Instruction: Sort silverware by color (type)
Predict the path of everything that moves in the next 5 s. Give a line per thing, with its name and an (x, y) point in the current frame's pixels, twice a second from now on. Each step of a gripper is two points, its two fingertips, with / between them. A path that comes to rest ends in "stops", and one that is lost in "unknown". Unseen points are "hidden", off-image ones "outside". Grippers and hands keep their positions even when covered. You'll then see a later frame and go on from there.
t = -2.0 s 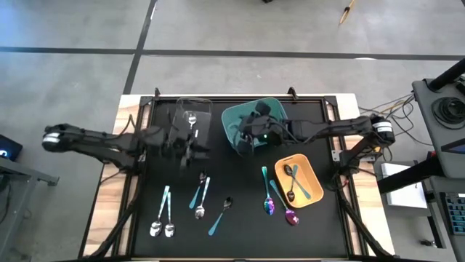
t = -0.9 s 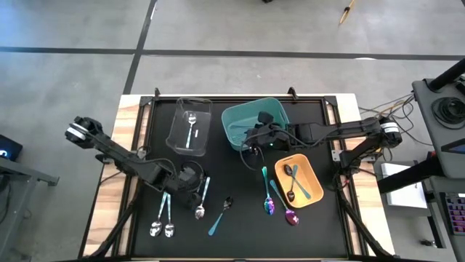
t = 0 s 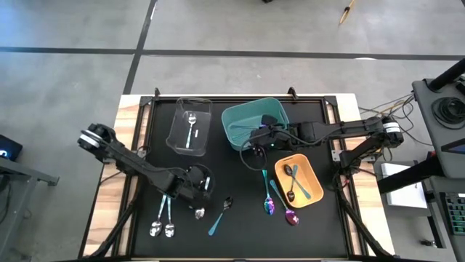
dark spoon with teal handle: hidden hidden hidden hidden hidden hidden (210, 174) (215, 156) (218, 153) (220, 154) (224, 160)
left gripper: (192, 186)/(203, 193) (192, 187)/(203, 192) (193, 187)/(203, 191) (193, 187)/(202, 191) (196, 187)/(200, 190) (199, 184)/(202, 185) (210, 170)/(213, 172) (214, 153)/(217, 154) (217, 149)/(220, 151) (221, 150)/(223, 152) (227, 154)/(230, 156)
right gripper: (251, 135)/(251, 148) (251, 135)/(251, 149) (251, 136)/(251, 149) (251, 136)/(251, 150) (251, 137)/(251, 151) (249, 140)/(249, 153) (242, 145)/(242, 158) (236, 144)/(234, 154) stops

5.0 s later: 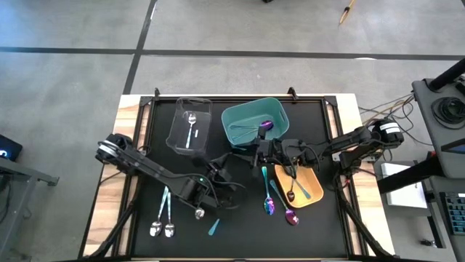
dark spoon with teal handle: (224, 160) (224, 162) (223, 168) (222, 171) (220, 170) (218, 168) (220, 168) (226, 169) (230, 169) (232, 166) (234, 161)
left gripper: (227, 154)/(230, 156) (228, 154)/(230, 156) (222, 152)/(225, 154) (219, 152)/(221, 155) (219, 157)/(221, 160) (219, 162)/(220, 165) (223, 166)/(223, 169) (230, 167)/(230, 170) (234, 167)/(234, 170) (236, 163)/(237, 166) (240, 159)/(240, 162)
right gripper: (235, 146)/(232, 154) (233, 149)/(232, 152) (237, 152)/(237, 156) (239, 155)/(240, 160) (239, 158)/(239, 166) (238, 160)/(239, 172) (237, 162)/(238, 176) (235, 163)/(237, 176) (235, 165)/(236, 174) (236, 163)/(237, 169) (249, 147)/(251, 162)

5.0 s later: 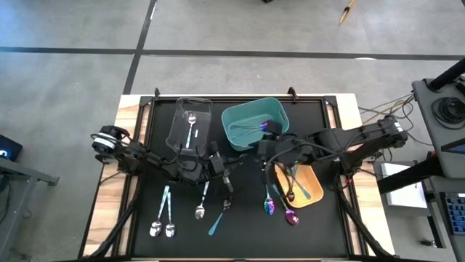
dark spoon with teal handle: (234, 161) (234, 159) (234, 157) (234, 157) (236, 157) (244, 153) (276, 151) (282, 162) (288, 173) (294, 183) (293, 184)
left gripper: (240, 159)/(240, 162) (241, 156)/(242, 159) (241, 153)/(242, 156) (241, 152)/(242, 156) (241, 150)/(242, 157) (229, 143)/(235, 158) (204, 124)/(206, 144) (194, 119)/(197, 135) (183, 113)/(189, 126) (173, 108)/(181, 118) (173, 108)/(181, 118)
right gripper: (250, 146)/(252, 162) (255, 147)/(256, 163) (245, 147)/(245, 160) (242, 148)/(242, 157) (242, 150)/(242, 153) (249, 146)/(249, 149) (274, 148)/(274, 151) (279, 158)/(281, 160) (285, 168)/(287, 169) (290, 178)/(293, 177) (289, 179)/(292, 178)

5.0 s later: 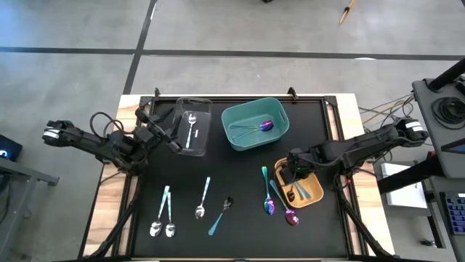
left gripper: (173, 108)/(181, 118) (173, 108)/(181, 118) (173, 108)/(181, 117) (173, 108)/(181, 117) (176, 108)/(183, 118) (185, 115)/(191, 128) (192, 136)/(197, 148) (194, 159)/(202, 168) (196, 183)/(207, 189) (197, 191)/(208, 196) (197, 196)/(208, 200)
right gripper: (289, 179)/(292, 178) (286, 182)/(289, 180) (284, 183)/(288, 181) (281, 184)/(288, 180) (279, 179)/(288, 175) (276, 166)/(284, 163) (273, 157)/(282, 154) stops

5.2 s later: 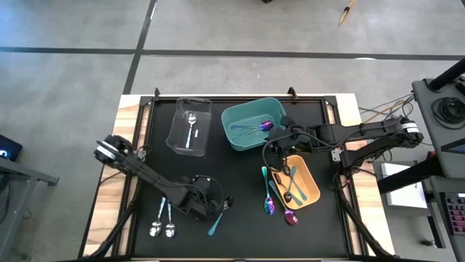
silver spoon: hidden hidden (204, 198) (205, 192) (205, 186) (206, 180) (207, 177) (206, 176) (206, 176) (212, 170) (221, 166)
left gripper: (198, 198)/(209, 202) (199, 200)/(207, 203) (201, 201)/(204, 202) (201, 195)/(203, 197) (200, 189)/(202, 191) (199, 183)/(201, 186) (200, 180)/(202, 183) (200, 179)/(203, 183) (199, 178)/(203, 183) (198, 169)/(199, 180) (198, 153)/(197, 171)
right gripper: (273, 155)/(282, 152) (273, 155)/(282, 152) (273, 156)/(282, 153) (262, 158)/(268, 160) (250, 160)/(255, 166) (238, 162)/(241, 173) (223, 160)/(228, 171) (220, 162)/(223, 170) (219, 165)/(221, 169) (227, 160)/(229, 163) (239, 156)/(240, 159)

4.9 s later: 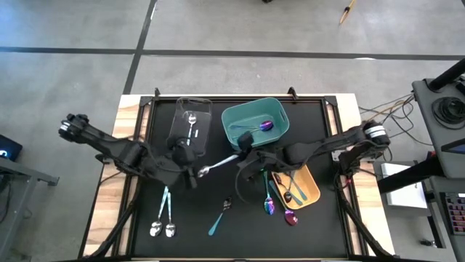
silver spoon: (218, 164) (226, 165) (226, 163) (224, 160) (224, 159) (220, 153) (210, 132) (198, 108) (196, 106) (194, 116) (193, 122)
left gripper: (197, 159)/(196, 177) (198, 150)/(199, 164) (204, 152)/(206, 165) (217, 151)/(218, 166) (222, 154)/(222, 164) (220, 152)/(221, 155) (212, 132)/(213, 134) (201, 109)/(202, 112) (196, 110)/(198, 112) (192, 118)/(195, 119) (190, 122)/(195, 124)
right gripper: (235, 155)/(237, 158) (241, 157)/(242, 160) (238, 158)/(239, 161) (234, 159)/(234, 161) (233, 159)/(233, 162) (233, 152)/(233, 162) (233, 142)/(232, 156) (236, 137)/(233, 150) (243, 138)/(241, 151) (249, 138)/(247, 151) (251, 138)/(248, 151)

